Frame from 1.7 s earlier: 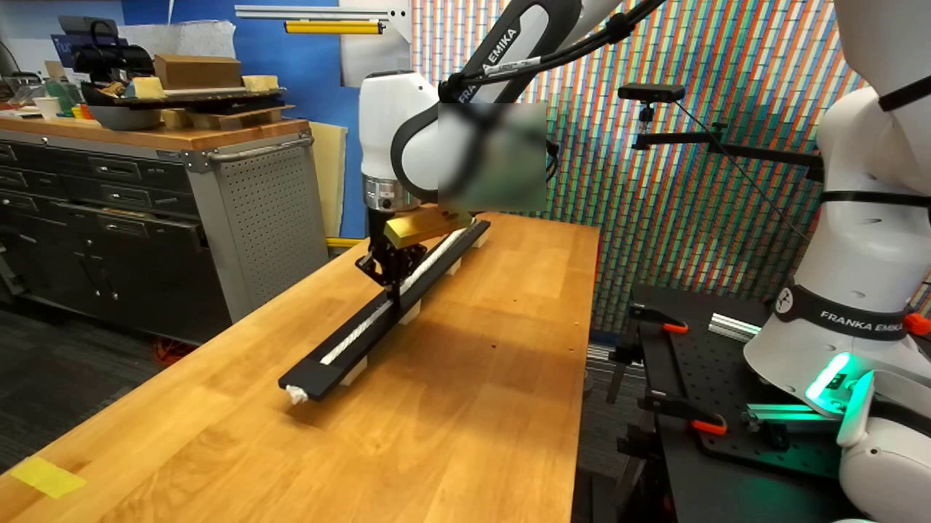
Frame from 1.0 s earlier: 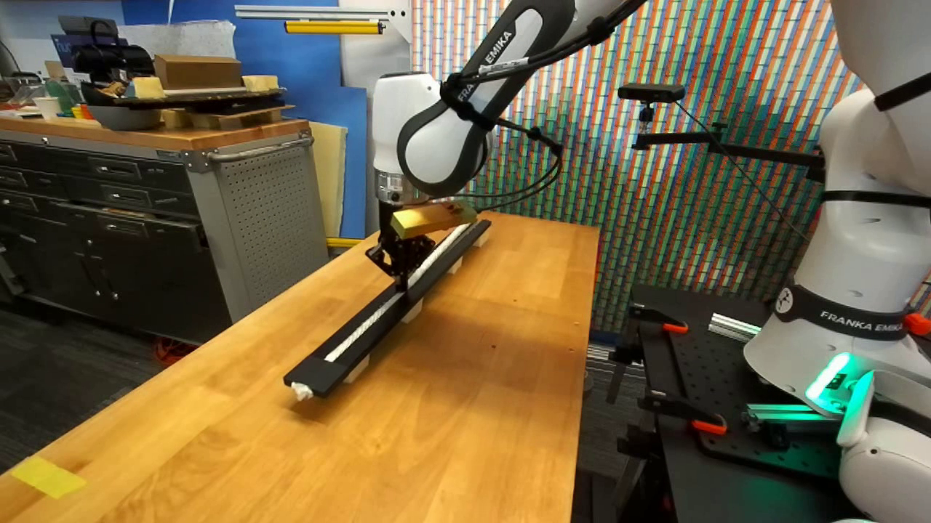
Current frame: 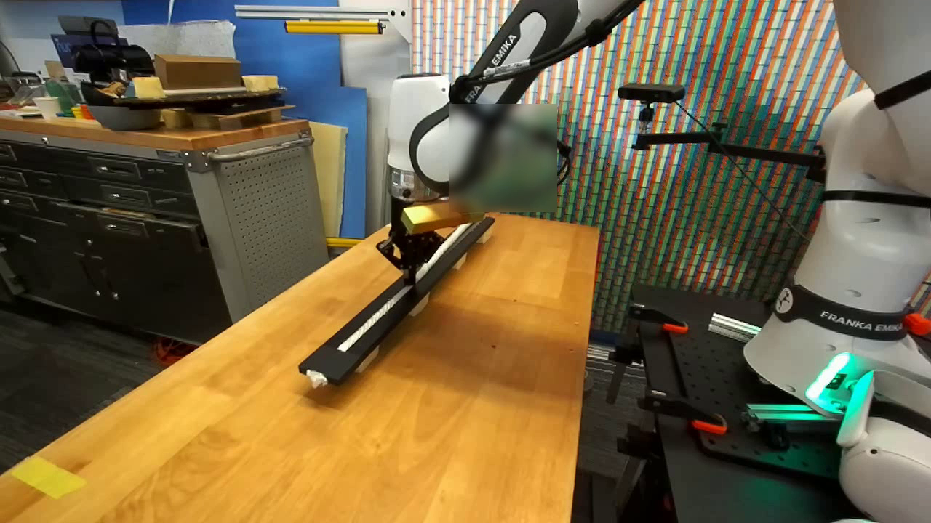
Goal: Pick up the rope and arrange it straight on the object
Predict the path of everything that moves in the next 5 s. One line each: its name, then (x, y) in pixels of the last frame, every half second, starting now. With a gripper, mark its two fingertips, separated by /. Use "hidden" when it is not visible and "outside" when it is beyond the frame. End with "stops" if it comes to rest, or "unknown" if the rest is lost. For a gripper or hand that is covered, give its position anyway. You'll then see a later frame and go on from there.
gripper: (410, 283)/(410, 283) (410, 284)/(410, 284) (410, 284)/(410, 284) (410, 284)/(409, 285) (410, 283)/(409, 283) (412, 280)/(411, 280) (414, 276)/(413, 277) (424, 271)/(423, 272) stops

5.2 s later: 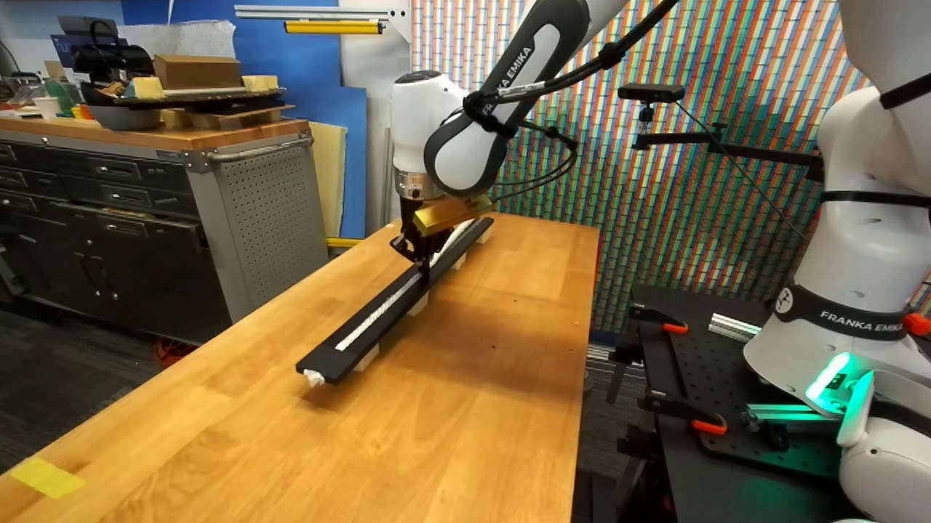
gripper: (424, 272)/(424, 272) (428, 256)/(427, 256) (435, 263)/(435, 263) (435, 263)/(435, 263) (439, 256)/(438, 256) (443, 250)/(442, 250) (445, 253)/(444, 253) (443, 252)/(443, 252) stops

